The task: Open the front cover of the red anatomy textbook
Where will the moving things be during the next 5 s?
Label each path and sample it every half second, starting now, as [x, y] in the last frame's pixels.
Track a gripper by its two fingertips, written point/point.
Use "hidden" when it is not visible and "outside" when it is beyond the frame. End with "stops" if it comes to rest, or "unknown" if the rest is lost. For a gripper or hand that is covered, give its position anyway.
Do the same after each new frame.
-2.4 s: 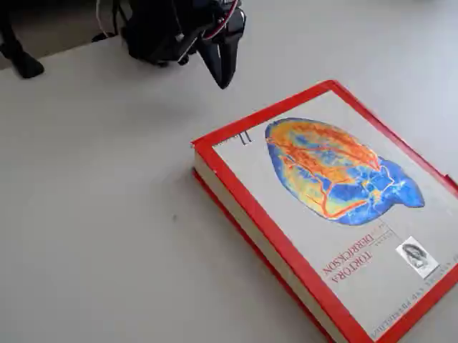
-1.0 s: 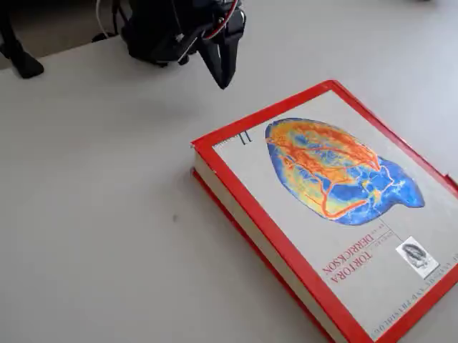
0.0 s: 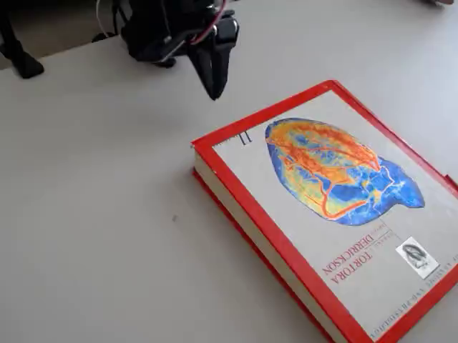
red anatomy textbook's front cover: [339, 202] [339, 202] [339, 202] [339, 202] [340, 200] [345, 194] [360, 158] [378, 121] [391, 104] [405, 87] [416, 79]
black robot gripper: [213, 100]/[216, 99] [216, 113]/[228, 110] [217, 125]/[237, 121] [216, 134]/[236, 131] [215, 139]/[236, 137] [219, 128]/[240, 128] [245, 86]/[271, 78] [270, 46]/[300, 29] outside outside outside

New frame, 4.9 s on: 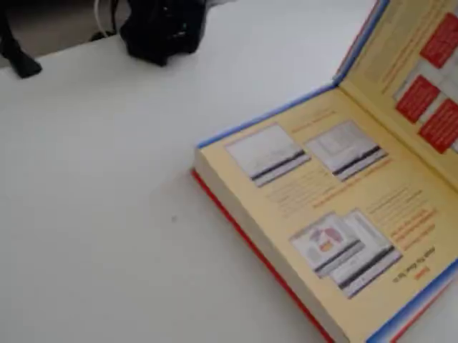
red anatomy textbook's front cover: [416, 74] [415, 100] [414, 111] stops
black robot gripper: outside outside outside [243, 72]/[245, 71] [233, 82]/[236, 80] [223, 91]/[226, 90] [217, 96]/[220, 96] stops

